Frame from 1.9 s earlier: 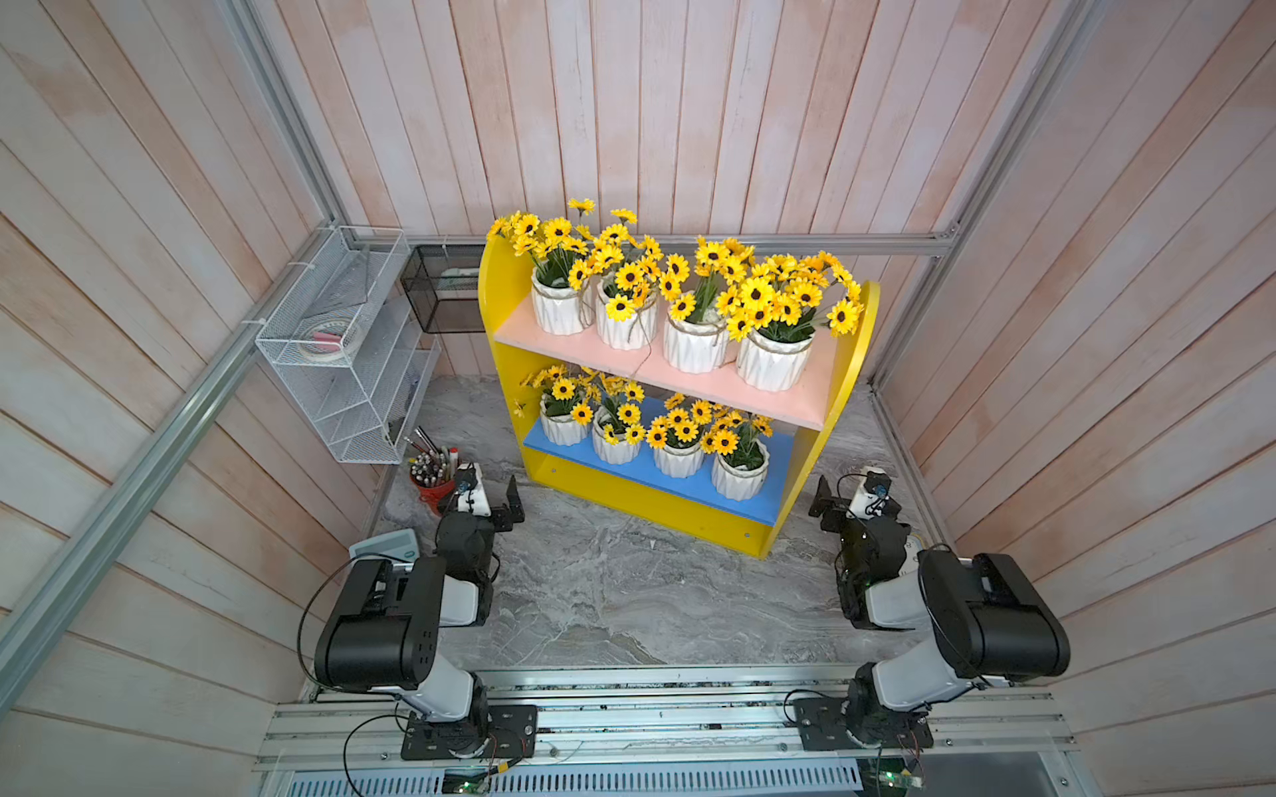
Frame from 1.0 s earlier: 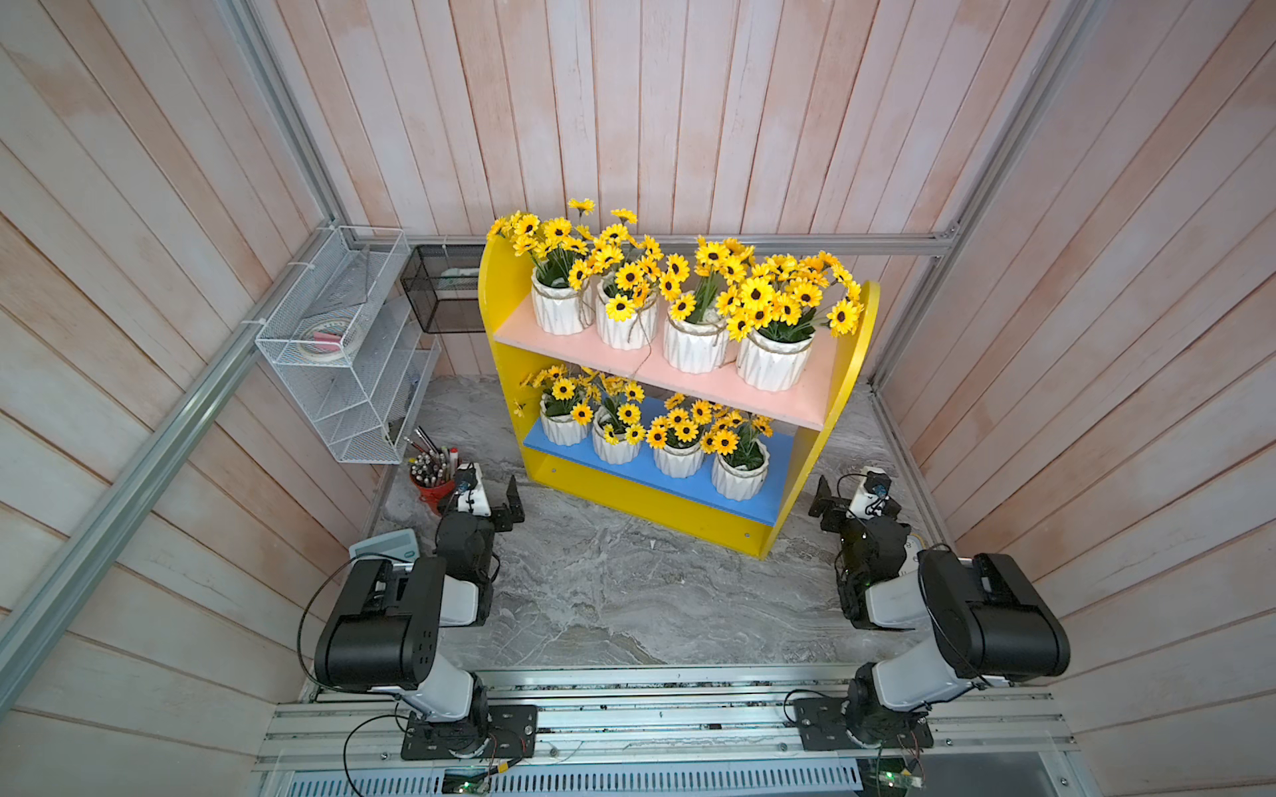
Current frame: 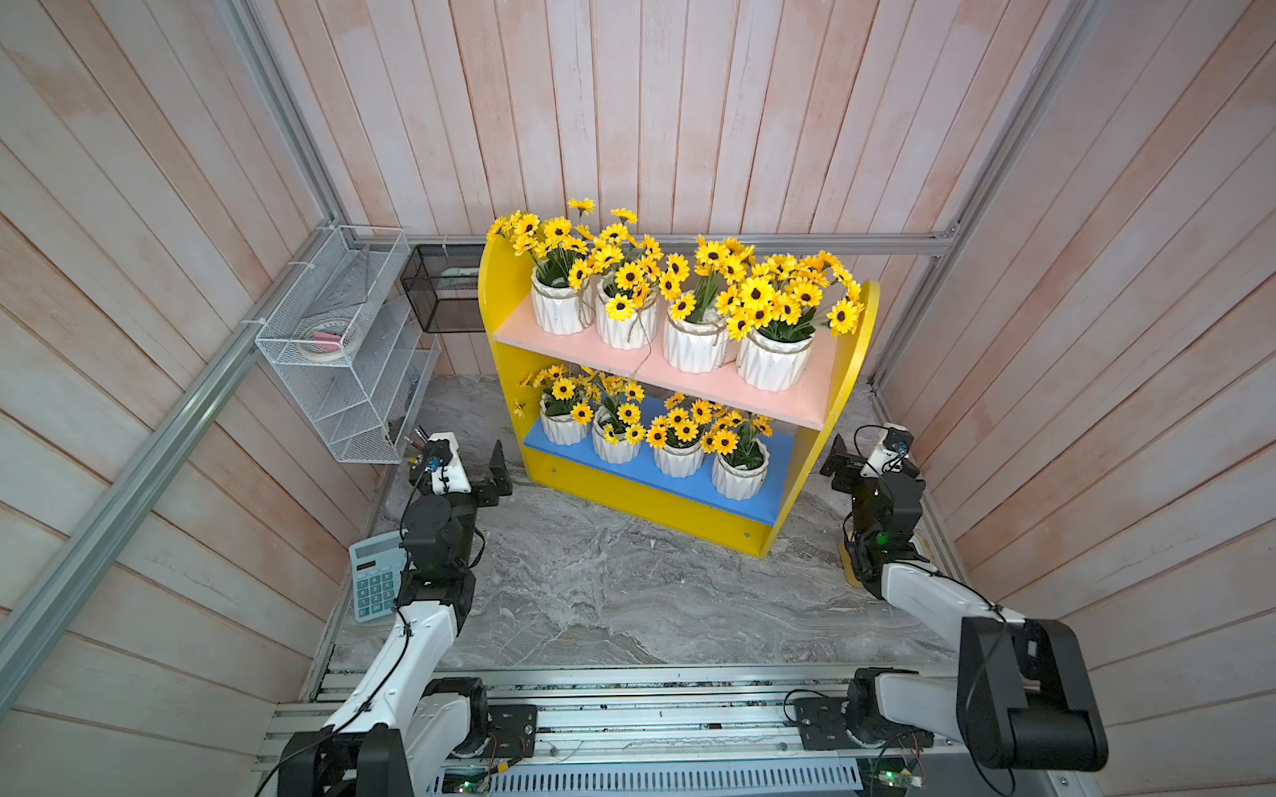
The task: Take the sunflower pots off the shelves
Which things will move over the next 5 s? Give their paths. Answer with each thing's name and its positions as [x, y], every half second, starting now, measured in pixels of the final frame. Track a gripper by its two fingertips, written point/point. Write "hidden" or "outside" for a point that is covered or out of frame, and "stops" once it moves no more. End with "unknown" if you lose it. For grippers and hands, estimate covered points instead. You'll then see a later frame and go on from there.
yellow shelf unit: [672, 395] [672, 395] [672, 395] [672, 395] [673, 393] [676, 387] [682, 378] [689, 367] [692, 359] stops
white sunflower pot: [782, 319] [782, 319] [782, 319] [782, 319] [783, 317] [789, 307] [796, 294] [801, 277] [801, 267] stops
white sunflower pot: [700, 307] [700, 307] [700, 307] [700, 307] [701, 306] [706, 300] [712, 291] [719, 280] [723, 272] stops
white sunflower pot: [624, 285] [624, 285] [624, 285] [624, 285] [625, 284] [630, 281] [635, 276] [642, 269] [647, 266] stops
white sunflower pot: [616, 418] [616, 418] [616, 418] [616, 418] [617, 418] [622, 416] [628, 411] [634, 406] [636, 403] stops
white sunflower pot: [680, 436] [680, 436] [680, 436] [680, 436] [681, 435] [684, 429] [690, 420] [697, 408] [700, 402] stops
white sunflower pot: [740, 454] [740, 454] [740, 454] [740, 454] [740, 452] [744, 443] [749, 429] [754, 413] [756, 402] stops
robot's left gripper: [444, 448]/[499, 444] [442, 458]/[489, 437] [476, 486]/[510, 465] [490, 485]/[520, 465] [495, 483]/[522, 463] [499, 483]/[524, 464] [511, 468]/[533, 450] [523, 461]/[545, 446] [529, 462]/[549, 447] [535, 458]/[554, 444] [543, 445]/[560, 434]
robot's right gripper: [838, 438]/[891, 451] [859, 461]/[891, 482] [790, 508]/[819, 519] [772, 530]/[800, 541] [775, 522]/[798, 533] [771, 512]/[790, 519] [784, 486]/[801, 493] [789, 456]/[805, 464] [789, 441]/[805, 447] [788, 428]/[804, 435] [788, 428]/[803, 433]

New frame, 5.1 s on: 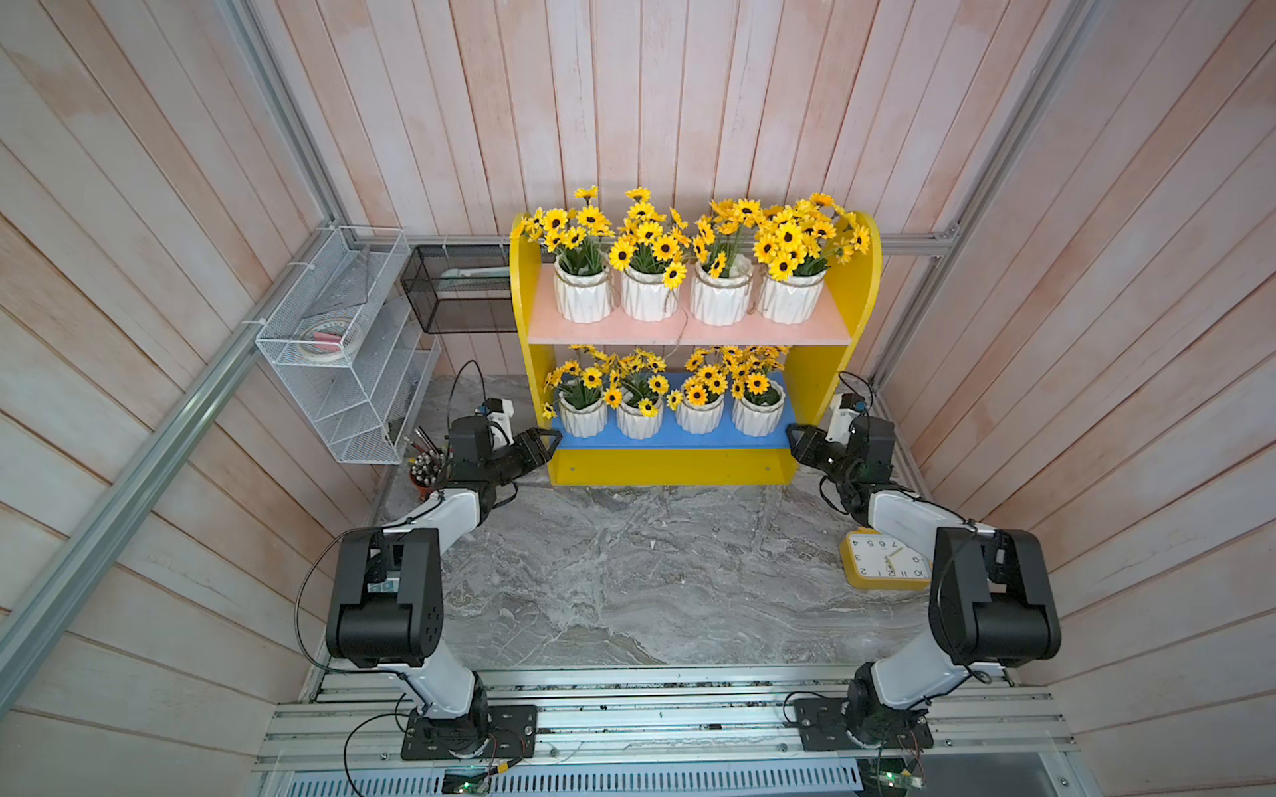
robot's left gripper: [543, 445]/[560, 434] [537, 447]/[558, 433] [501, 441]/[536, 423] [514, 436]/[548, 438] [530, 440]/[558, 448] stops
robot's right gripper: [788, 428]/[803, 433] [785, 427]/[805, 436] [796, 423]/[824, 434] [761, 408]/[813, 401] [785, 299]/[848, 295] [771, 299]/[828, 292] [764, 292]/[820, 285] [765, 279]/[821, 272] [761, 276]/[816, 269] stops

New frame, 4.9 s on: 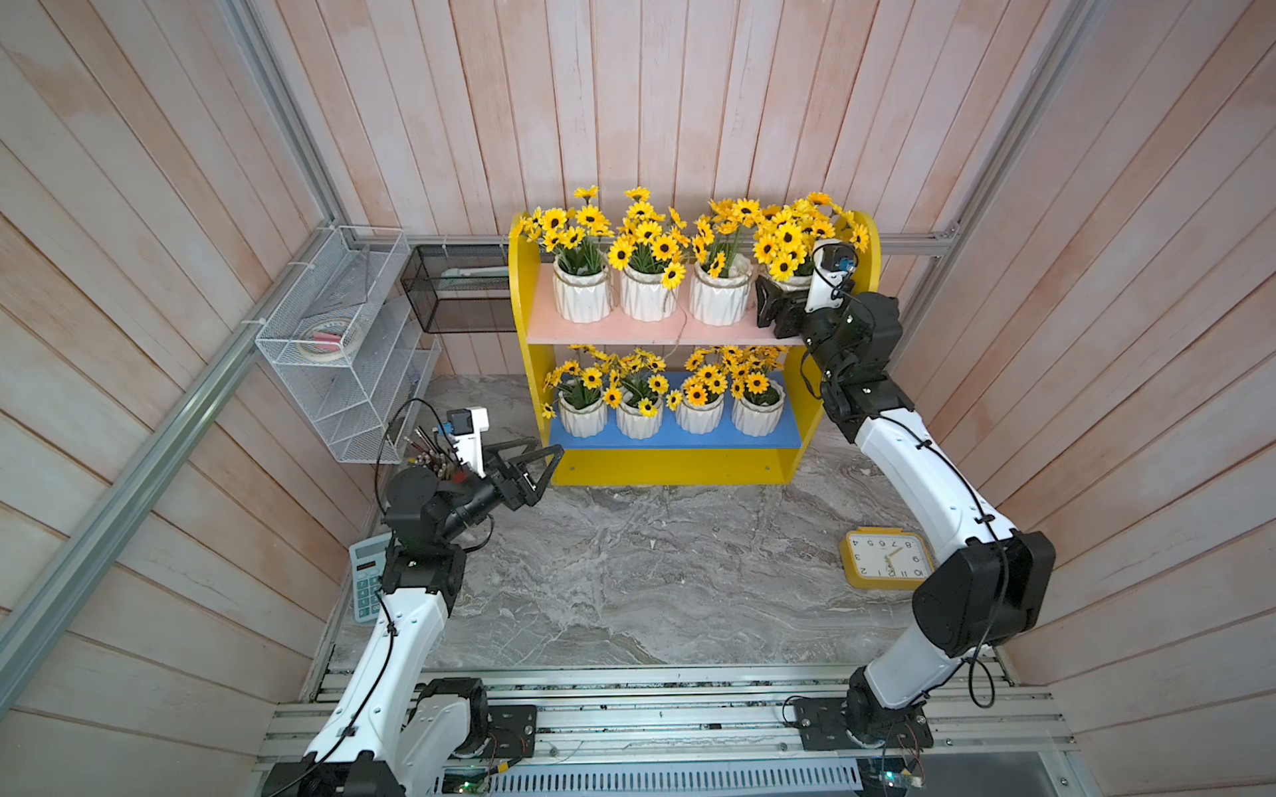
white sunflower pot: [800, 255] [805, 257] [821, 270] [835, 288] [792, 352] [709, 450] [655, 490] [621, 502] [604, 497] [595, 495] [593, 495]
robot's left gripper: [536, 440]/[561, 449] [537, 441]/[562, 451] [537, 441]/[562, 451] [538, 442]/[563, 451] [536, 442]/[562, 449] [518, 448]/[549, 449] [484, 464]/[521, 455] [483, 474]/[520, 462] stops
robot's right gripper: [757, 278]/[809, 269] [763, 279]/[815, 271] [774, 286]/[830, 278] [781, 314]/[838, 305] [746, 356]/[803, 337] [673, 468]/[720, 435] [621, 513]/[661, 481] [581, 520]/[617, 491] [572, 511]/[607, 486] [565, 516]/[599, 489] [572, 527]/[607, 497]

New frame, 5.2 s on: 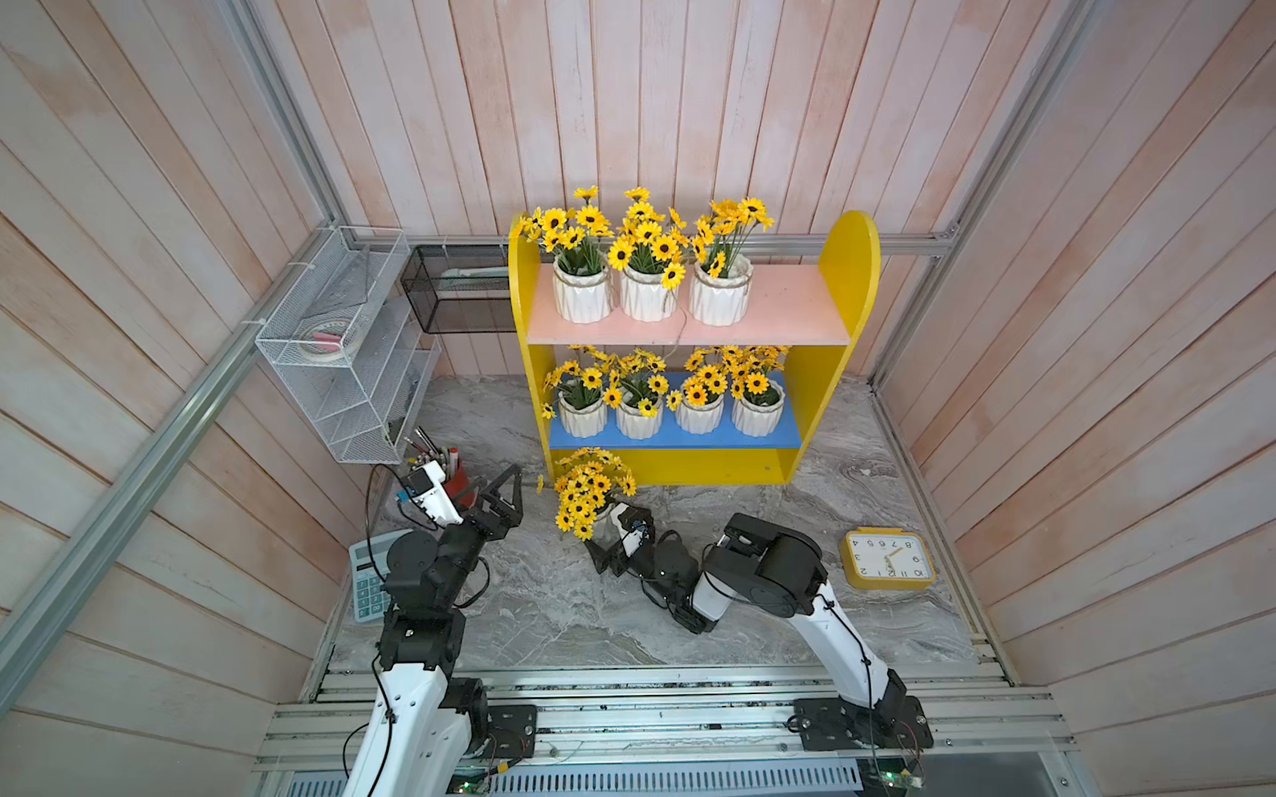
white sunflower pot: [724, 263] [724, 263] [724, 263] [724, 263] [724, 263] [724, 263] [724, 263] [724, 262] [725, 259] [736, 263] [758, 270]
robot's left gripper: [484, 479]/[518, 468] [492, 475]/[525, 466] [515, 409]/[547, 411] [596, 413]/[624, 441] [572, 420]/[602, 442] stops
robot's right gripper: [580, 536]/[614, 506] [619, 550]/[658, 519] [686, 446]/[736, 429] [725, 345]/[785, 326] [711, 303]/[766, 284] [697, 298]/[749, 279] [693, 288]/[743, 269] [689, 282]/[738, 262] [688, 279]/[734, 260] [698, 283]/[745, 264] [718, 286]/[769, 270]

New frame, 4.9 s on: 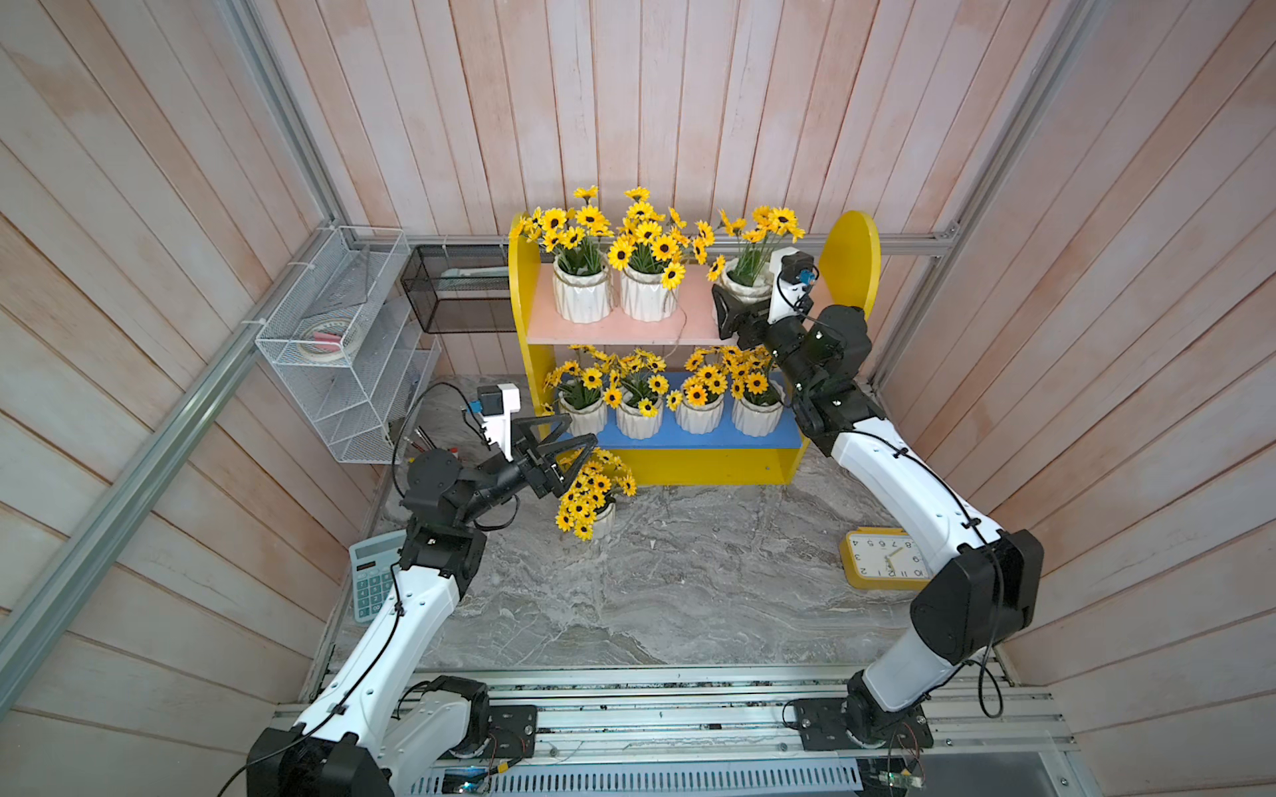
white sunflower pot: [752, 269] [775, 277] [784, 295] [768, 377] [738, 470] [707, 491] [671, 498] [663, 500] [652, 496] stops
robot's right gripper: [713, 286]/[763, 269] [738, 286]/[794, 270] [748, 309]/[805, 293] [706, 406]/[761, 377] [705, 495]/[754, 467] [674, 521]/[717, 496] [646, 516]/[687, 495] [638, 514]/[679, 497] [624, 511]/[665, 497] [620, 517]/[663, 502] [623, 540]/[666, 521]

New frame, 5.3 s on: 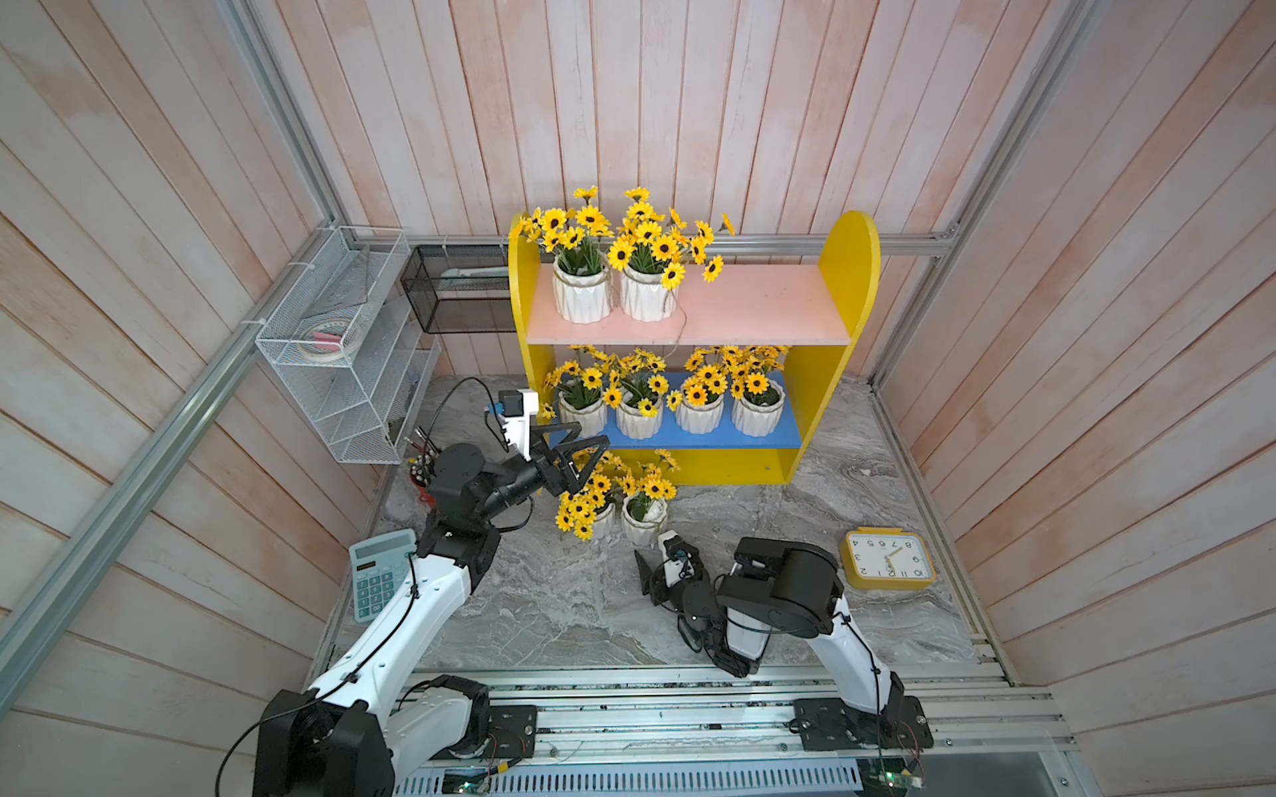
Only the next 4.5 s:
robot's left gripper: [581, 425]/[607, 440] [581, 425]/[607, 441] [579, 427]/[607, 442] [545, 420]/[584, 428] [548, 414]/[585, 435] [576, 424]/[597, 464] [571, 421]/[594, 456] stops
robot's right gripper: [635, 552]/[667, 537] [645, 537]/[659, 530] [645, 546]/[668, 535] [658, 520]/[695, 503] [683, 427]/[740, 405] [675, 333]/[733, 304] [660, 312]/[707, 285] [651, 286]/[691, 261] [637, 280]/[673, 254] [627, 272]/[662, 247]

